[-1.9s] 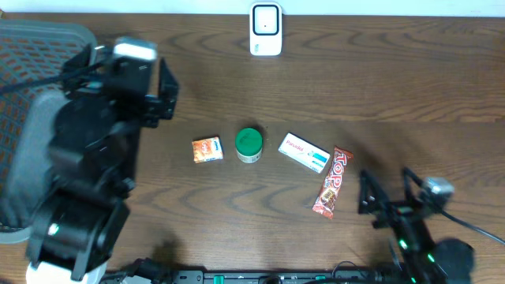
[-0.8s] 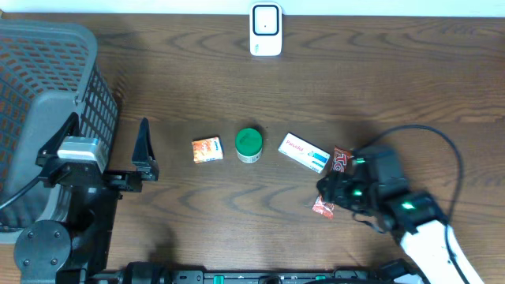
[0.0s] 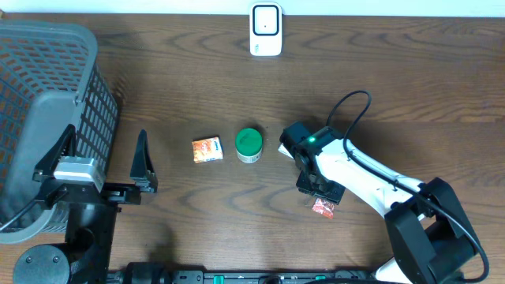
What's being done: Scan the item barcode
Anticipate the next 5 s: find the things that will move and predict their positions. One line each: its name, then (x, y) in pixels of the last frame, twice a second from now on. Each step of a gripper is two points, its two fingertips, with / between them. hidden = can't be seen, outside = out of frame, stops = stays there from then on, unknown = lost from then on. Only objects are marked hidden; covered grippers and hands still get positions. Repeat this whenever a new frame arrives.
red candy bar: (332, 182) (332, 182) (328, 182) (317, 183) (303, 182) (281, 183) (275, 204) (274, 212) stops
white Panadol box: (304, 152) (304, 152) (300, 152) (292, 151) (285, 151) stops
left gripper: (71, 125)/(143, 129) (69, 129)/(142, 133) (69, 131)/(142, 136) (71, 132)/(143, 137) (74, 133)/(144, 138) (75, 134)/(144, 140) (75, 134)/(144, 140) (75, 134)/(144, 140) (75, 134)/(144, 140) (71, 140)/(143, 145) (67, 145)/(140, 151)
right gripper: (303, 187)/(336, 197) (304, 187)/(335, 197) (303, 188)/(330, 196) (302, 189)/(318, 193) (298, 191)/(304, 191) (282, 203)/(285, 197) (282, 221)/(285, 216) (291, 224)/(285, 218) (284, 212)/(278, 207) (271, 214)/(270, 209) (274, 220)/(273, 214)

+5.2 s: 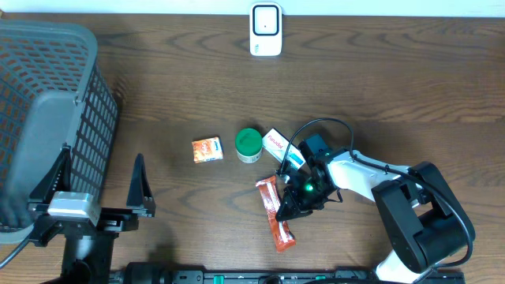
red candy bar: (275, 214) (283, 215) (290, 216) (289, 209) (287, 200) (291, 150) (295, 100) (299, 58) (301, 45) (303, 32) (354, 54)
left gripper: (66, 147)/(140, 153) (66, 161)/(139, 167) (66, 176)/(139, 181) (75, 178)/(143, 181) (87, 177)/(149, 177) (114, 192)/(159, 190) (141, 206)/(169, 203) (163, 217)/(178, 214) stops
right gripper: (279, 221)/(277, 215) (285, 223)/(284, 218) (291, 225)/(291, 220) (290, 218)/(290, 213) (287, 208)/(287, 204) (290, 158)/(292, 153) (292, 107)/(297, 103) (295, 63)/(301, 60) (297, 49)/(302, 45) (299, 34)/(302, 29) (349, 51)/(353, 47)

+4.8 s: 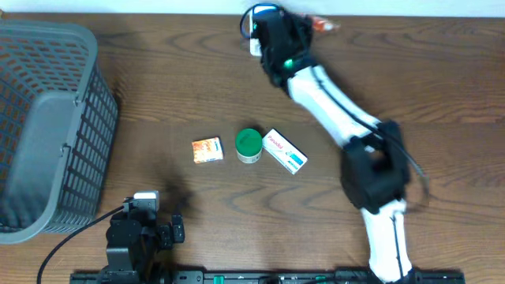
red candy bar: (304, 24) (429, 99) (498, 140) hidden hidden hidden (487, 155) stops
right gripper: (300, 25)/(303, 20) (422, 89)/(429, 88) (488, 142)/(499, 144) (422, 110)/(429, 98) (366, 101)/(372, 81) (324, 128)/(337, 109) (281, 155)/(301, 137) (274, 159)/(293, 144) (276, 158)/(293, 145) (277, 162)/(290, 151) (276, 159)/(284, 151)

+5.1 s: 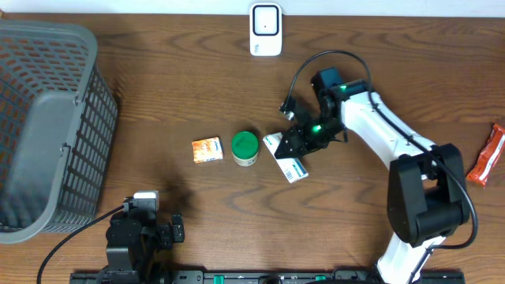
white Panadol box: (286, 157) (282, 155) (287, 112) (297, 81) hidden hidden (260, 11) (312, 53) (414, 106) (475, 137) (475, 137)
right gripper: (276, 158)/(282, 150) (273, 153)/(276, 147) (279, 113)/(284, 107) (285, 65)/(292, 60) (274, 20)/(283, 15) (264, 12)/(270, 5) (254, 13)/(257, 3) (306, 52)/(313, 46) (407, 99)/(421, 101) (464, 109)/(481, 105) (393, 88)/(403, 68)

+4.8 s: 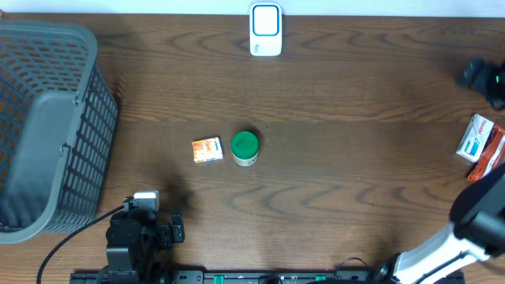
white jar with green lid: (245, 148) (245, 148) (245, 148) (245, 148) (245, 148) (245, 148) (245, 148) (247, 148) (252, 150) (253, 144) (252, 131)
right gripper: (460, 82)/(473, 62) (294, 98)/(298, 77) (258, 127)/(274, 109) (229, 151)/(254, 136) (228, 156)/(257, 139) (229, 158)/(259, 141) (230, 159)/(260, 142) (234, 158)/(260, 142) (238, 157)/(263, 144) (240, 149)/(265, 137) (240, 136)/(264, 125)

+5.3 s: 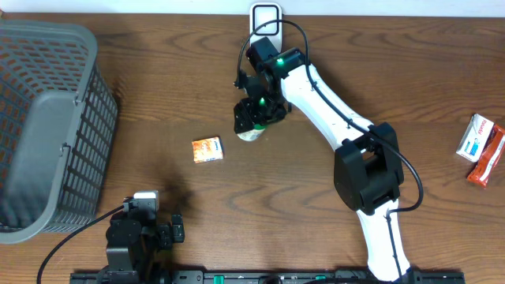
white jar with green lid: (252, 124) hidden hidden hidden hidden hidden (468, 108) (462, 99) stops
right gripper: (240, 129)/(263, 118) (237, 75)/(257, 65) (250, 27)/(270, 17) (268, 26)/(288, 17) (336, 31)/(354, 23) (395, 56)/(413, 58) (452, 87)/(471, 102) (399, 72)/(412, 52) (263, 113)/(262, 93) (211, 135)/(227, 120) (192, 146)/(223, 135)

